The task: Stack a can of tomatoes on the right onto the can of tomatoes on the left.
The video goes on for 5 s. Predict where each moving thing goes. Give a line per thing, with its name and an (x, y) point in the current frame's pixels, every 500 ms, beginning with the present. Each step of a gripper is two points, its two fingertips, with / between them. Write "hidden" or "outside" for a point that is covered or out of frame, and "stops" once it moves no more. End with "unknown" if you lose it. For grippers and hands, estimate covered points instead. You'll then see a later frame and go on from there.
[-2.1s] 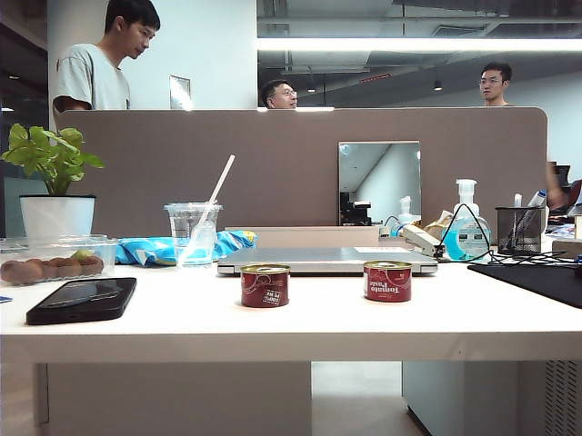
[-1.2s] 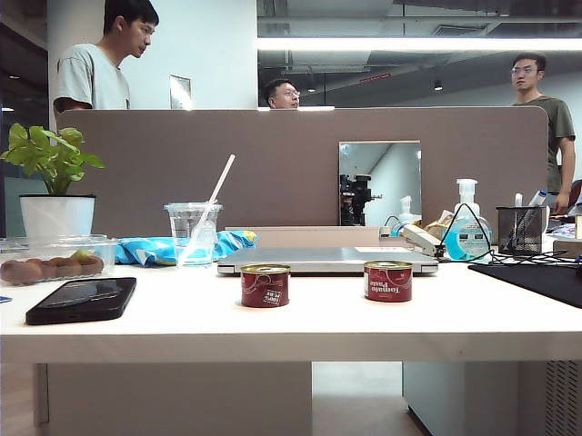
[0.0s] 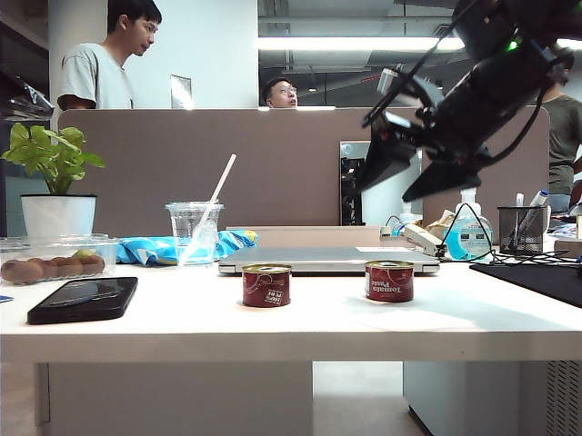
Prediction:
red tomato paste can: (387, 282) (387, 282) (387, 282) (366, 263) (329, 237) (279, 227) (266, 242) (264, 250) stops
robot's left gripper: (54, 113)/(54, 113) (54, 113)/(54, 113) (54, 114)/(54, 114) (53, 114)/(53, 114) (53, 114)/(53, 114) (53, 114)/(53, 114) (53, 115)/(53, 115) (53, 115)/(53, 115) (53, 115)/(53, 115) (56, 100)/(56, 100) (28, 30)/(28, 30)
robot's right gripper: (375, 197)/(425, 205) (373, 253)/(423, 259) (368, 278)/(418, 282) (374, 279)/(406, 281) (301, 209)/(328, 207) (270, 226)/(298, 220) (259, 244)/(287, 237) (258, 254)/(287, 247) (249, 260)/(295, 248) (279, 173)/(305, 168) outside

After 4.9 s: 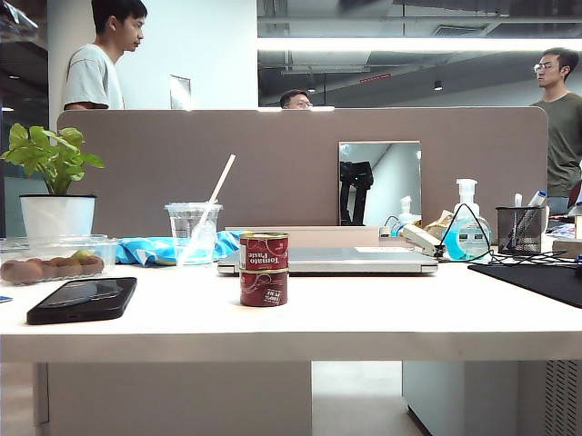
robot's left gripper: (36, 33)/(36, 33) (25, 30)/(25, 30) (25, 31)/(25, 31) (25, 31)/(25, 31) (25, 35)/(25, 35) (25, 36)/(25, 36) (24, 37)/(24, 37) (18, 40)/(18, 40) outside outside outside
robot's right gripper: (365, 10)/(368, 10) (478, 10)/(481, 10) (485, 24)/(488, 24) (533, 76)/(535, 75) outside outside outside stops

